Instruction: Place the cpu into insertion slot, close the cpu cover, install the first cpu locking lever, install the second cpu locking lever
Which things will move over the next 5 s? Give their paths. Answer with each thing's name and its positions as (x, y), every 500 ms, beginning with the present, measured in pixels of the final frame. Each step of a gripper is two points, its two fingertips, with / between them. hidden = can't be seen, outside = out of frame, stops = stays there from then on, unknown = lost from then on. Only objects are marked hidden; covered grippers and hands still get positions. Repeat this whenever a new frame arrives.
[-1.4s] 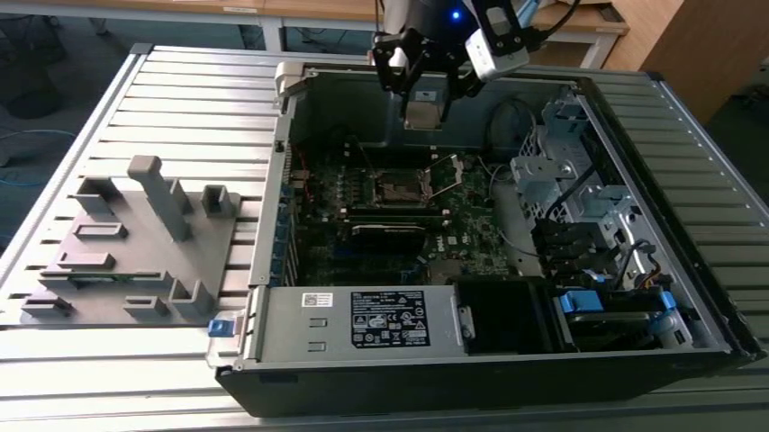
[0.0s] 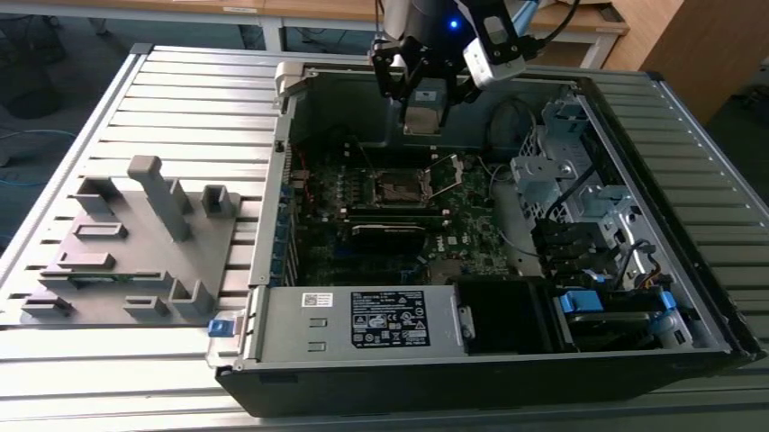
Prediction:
silver CPU chip: (422, 121) (422, 121) (422, 124) (420, 130) (419, 136) (418, 141) (418, 142) (418, 143) stops
gripper: (438, 125)/(405, 123) (438, 125)/(405, 124) (438, 129)/(405, 127) (437, 134)/(404, 133) (436, 139)/(404, 138) (435, 143)/(403, 143) (435, 145)/(403, 144) (434, 145)/(403, 145) stops

